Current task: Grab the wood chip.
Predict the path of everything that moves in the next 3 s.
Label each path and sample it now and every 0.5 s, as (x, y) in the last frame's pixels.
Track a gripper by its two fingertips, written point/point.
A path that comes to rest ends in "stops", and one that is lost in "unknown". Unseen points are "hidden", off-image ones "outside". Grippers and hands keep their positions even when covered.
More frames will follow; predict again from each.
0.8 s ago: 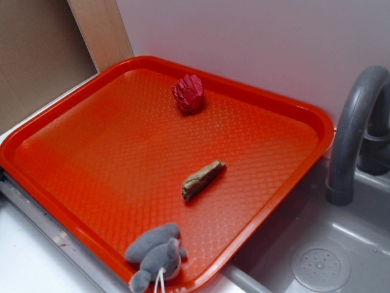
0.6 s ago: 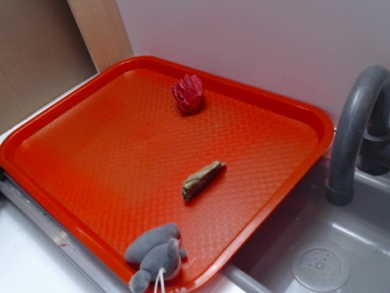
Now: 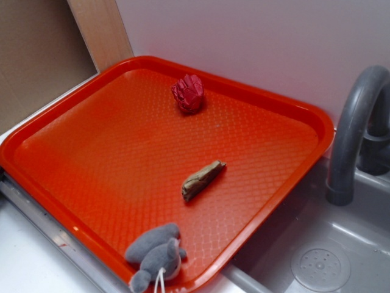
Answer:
brown wood chip: (202, 180) (202, 180) (202, 180) (202, 180) (186, 166) (167, 148) (155, 138)
robot's right gripper: outside (15, 50)/(43, 51) (128, 99)/(164, 114) (182, 164)/(219, 191) (198, 180)/(229, 205) (192, 182)/(208, 197) (134, 76)/(149, 80)

